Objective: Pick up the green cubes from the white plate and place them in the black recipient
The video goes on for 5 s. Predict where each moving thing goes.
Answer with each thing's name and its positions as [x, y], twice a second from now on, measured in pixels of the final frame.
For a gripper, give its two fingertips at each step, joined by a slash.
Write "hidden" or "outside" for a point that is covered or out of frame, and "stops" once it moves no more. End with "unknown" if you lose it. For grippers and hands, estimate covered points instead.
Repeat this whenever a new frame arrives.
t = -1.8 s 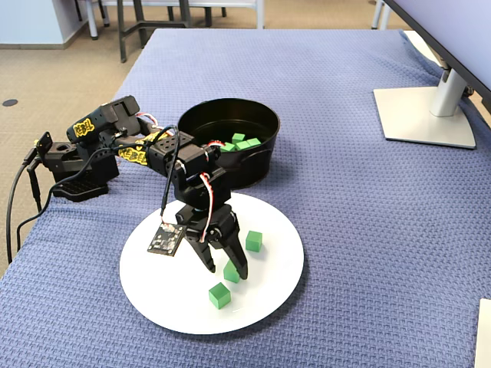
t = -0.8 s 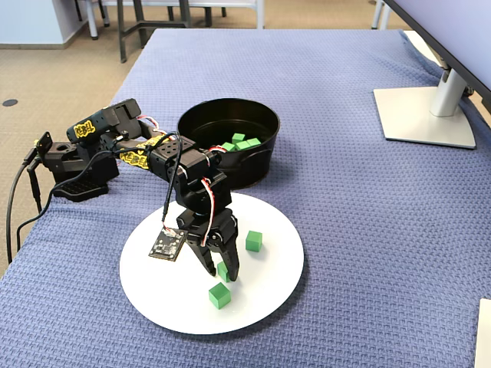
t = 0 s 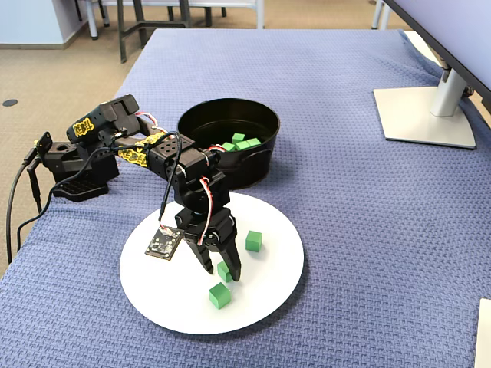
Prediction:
green cube: [226, 271] [226, 271] [226, 271] [226, 271] [226, 271] [227, 270] [223, 267] [219, 264] [206, 165] hidden hidden
gripper: [216, 275]/[229, 279] [217, 271]/[228, 275] [219, 268]/[228, 273] [218, 271]/[228, 276] [224, 267]/[233, 272] [226, 265]/[233, 269] [226, 264]/[229, 266] [220, 260]/[223, 262] [204, 167]/[207, 166] [217, 114]/[219, 112] [224, 131]/[260, 112]

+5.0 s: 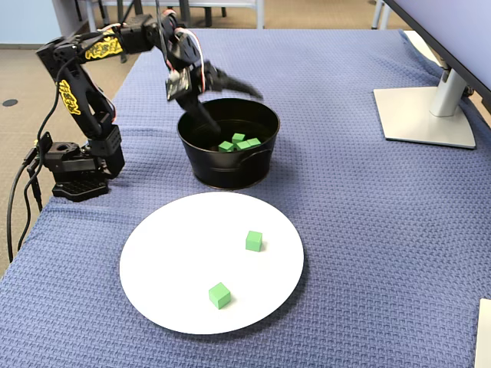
green cube: [254, 241] [254, 241] [254, 241] [254, 241] [253, 241] [246, 238] [233, 195] [210, 103] [218, 145] stops
gripper: [224, 131]/[260, 112] [232, 215]/[257, 215] [240, 233]/[264, 237] [245, 240]/[268, 243] [246, 240]/[258, 242] [242, 244]/[244, 244] [231, 205]/[233, 206] [210, 112]/[212, 111] [223, 117]/[254, 101] [202, 212]/[232, 204] [193, 274]/[222, 258]

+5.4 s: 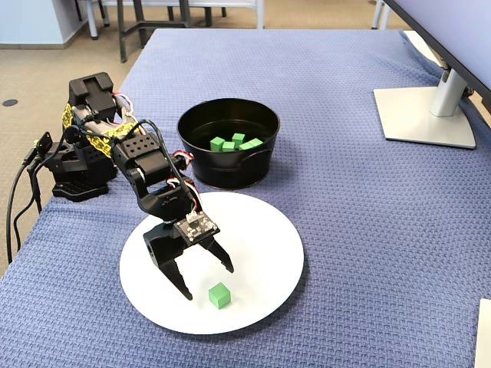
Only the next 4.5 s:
green cube: [219, 295] [219, 295] [212, 298] [206, 290] [202, 177] [203, 154] stops
gripper: [196, 300]/[225, 283] [200, 314]/[226, 300] [211, 312]/[214, 310] [206, 304]/[209, 302] [199, 191]/[202, 189] [215, 87]/[217, 84] [219, 98]/[242, 72] [187, 163]/[188, 163] [165, 168]/[165, 168] [162, 164]/[162, 164]

